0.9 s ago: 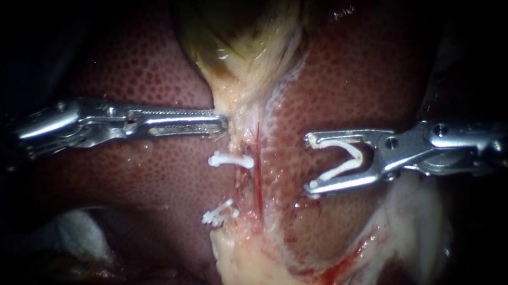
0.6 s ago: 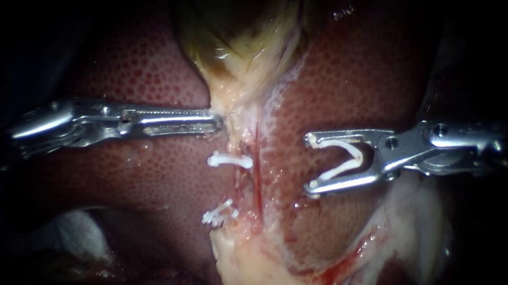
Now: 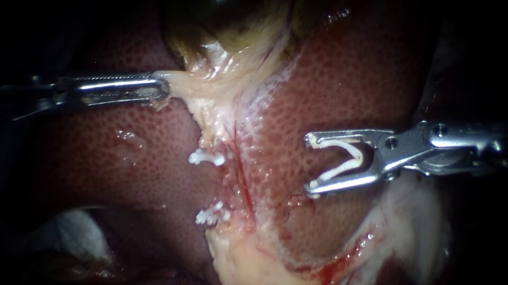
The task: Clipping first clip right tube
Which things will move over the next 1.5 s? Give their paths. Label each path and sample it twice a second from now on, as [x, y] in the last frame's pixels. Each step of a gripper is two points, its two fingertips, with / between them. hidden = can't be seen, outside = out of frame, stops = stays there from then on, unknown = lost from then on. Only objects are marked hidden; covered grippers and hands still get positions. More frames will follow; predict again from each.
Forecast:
white surgical clip: [337, 162] [300, 178] [269, 193] [249, 207]
right gripper: [306, 139]/[306, 191] [275, 157]/[271, 203] [252, 175]/[243, 214] [232, 192]/[225, 226]

